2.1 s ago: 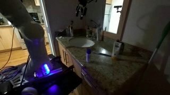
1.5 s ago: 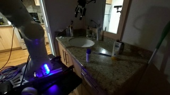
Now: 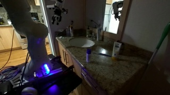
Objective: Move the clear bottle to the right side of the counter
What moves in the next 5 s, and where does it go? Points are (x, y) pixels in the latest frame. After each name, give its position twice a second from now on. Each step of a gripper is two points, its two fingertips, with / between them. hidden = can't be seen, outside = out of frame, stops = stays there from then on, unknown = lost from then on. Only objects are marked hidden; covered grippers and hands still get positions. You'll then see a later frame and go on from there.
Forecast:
gripper: (58, 25)/(53, 24) (58, 27)/(56, 26) (59, 25)/(58, 24) (62, 24)/(63, 22) (63, 25)/(65, 22) (65, 28)/(67, 26) (66, 29)/(67, 26) stops

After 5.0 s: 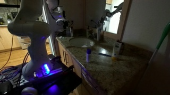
clear plastic bottle: (68, 32) (68, 32) (68, 32) (65, 30) (63, 24) (63, 20) (67, 21) (73, 22) (82, 25) (93, 28) (97, 26)
gripper: (66, 30)/(68, 28) (67, 31)/(69, 29) (67, 31)/(68, 29) (66, 31)/(67, 29) (61, 22)/(62, 22) (63, 17)/(65, 16) (67, 19)/(69, 18) (75, 21)/(79, 20) (80, 23)/(84, 22) (92, 26)/(98, 25) (94, 25)/(100, 24)

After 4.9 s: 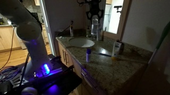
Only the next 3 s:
clear plastic bottle: (95, 26) (105, 27) (107, 31) (117, 44) (119, 50) (120, 54) (120, 58)
gripper: (92, 24)/(99, 23) (102, 26)/(110, 25) (105, 29)/(114, 29) (115, 40)/(124, 41) (117, 46)/(125, 48) (116, 53)/(123, 55) (118, 54)/(127, 57)

